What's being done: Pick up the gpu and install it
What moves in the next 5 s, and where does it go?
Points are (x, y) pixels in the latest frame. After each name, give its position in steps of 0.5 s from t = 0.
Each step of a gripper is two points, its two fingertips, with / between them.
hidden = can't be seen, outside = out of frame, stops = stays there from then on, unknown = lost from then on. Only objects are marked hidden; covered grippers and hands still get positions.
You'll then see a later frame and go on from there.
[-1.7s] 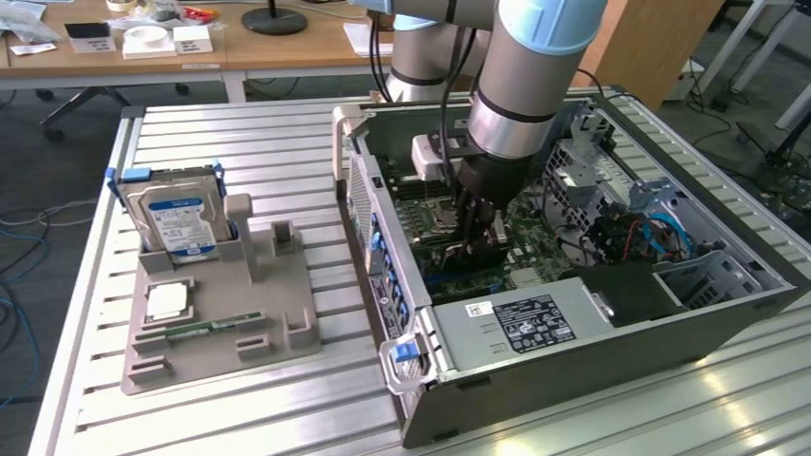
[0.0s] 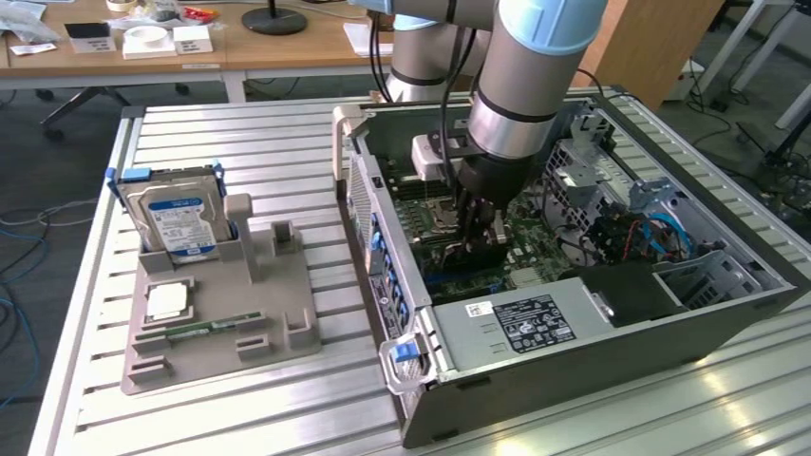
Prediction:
gripper: (461, 245)/(466, 255) (461, 246)/(465, 256) (460, 247)/(464, 257) (460, 248)/(464, 258) (459, 249)/(463, 259) (459, 249)/(463, 259) (459, 249)/(463, 259) (458, 245)/(465, 263) (458, 241)/(467, 264) (460, 235)/(469, 257) (462, 225)/(472, 247)

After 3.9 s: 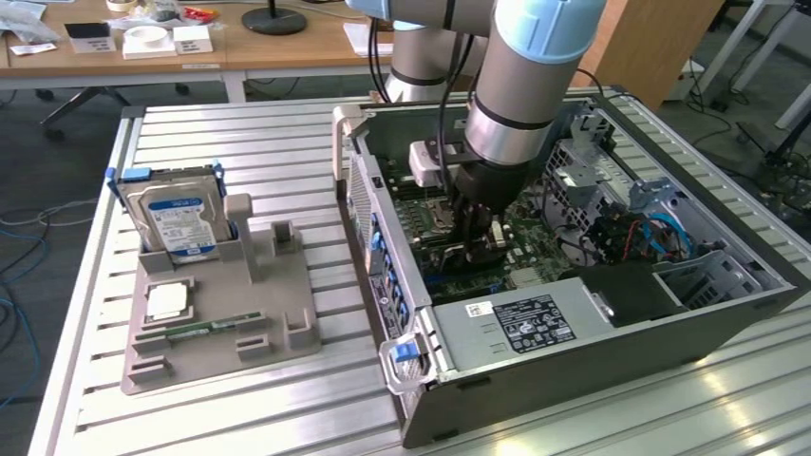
gripper: (457, 242)/(466, 264) (459, 236)/(468, 259) (462, 227)/(471, 249) (465, 217)/(474, 239) (467, 208)/(477, 231) (469, 204)/(479, 227) (469, 204)/(479, 227) (469, 204)/(479, 227) (470, 209)/(476, 223) (473, 214)/(474, 217) (473, 216)/(473, 216)

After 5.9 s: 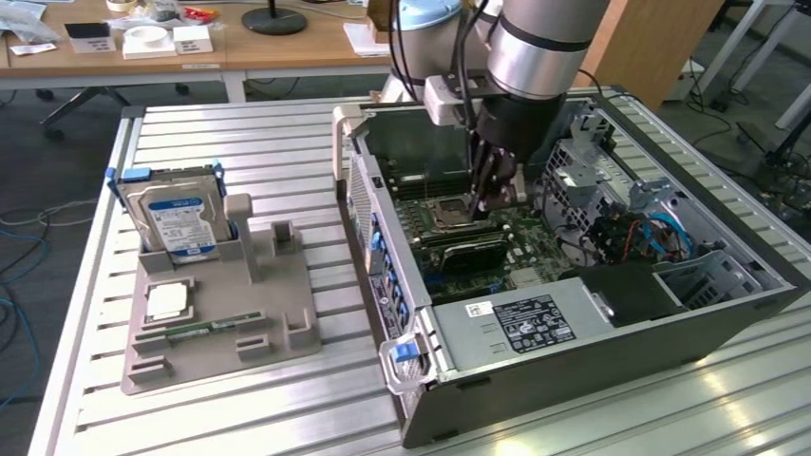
gripper: (477, 217)/(477, 217) (474, 218)/(474, 218) (472, 222)/(472, 223) (471, 224)/(472, 224) (470, 227)/(470, 227) (468, 232)/(468, 232) (468, 233)/(468, 233) (467, 234)/(468, 234) (466, 238)/(466, 238) stops

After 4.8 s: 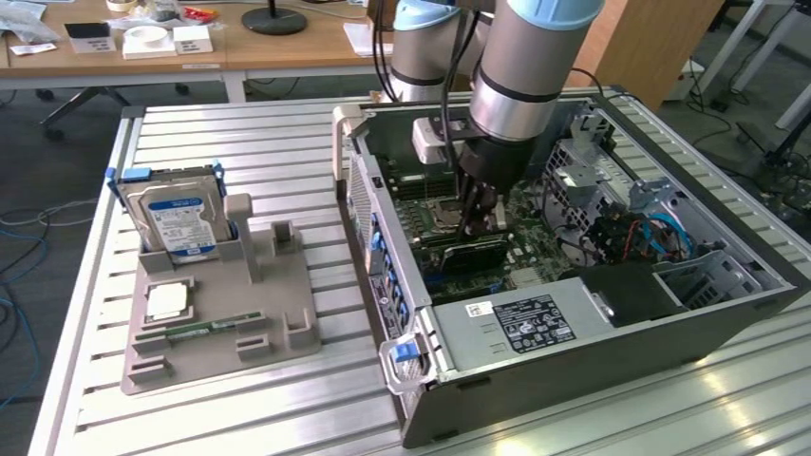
gripper: (465, 239)/(465, 239) (463, 241)/(463, 242) (463, 243)/(463, 243) (463, 243)/(463, 243) (462, 244)/(462, 244) (461, 244)/(461, 245) (461, 244)/(461, 245) (462, 242)/(462, 242) (464, 235)/(464, 236) (466, 229)/(466, 229) (468, 221)/(468, 221)

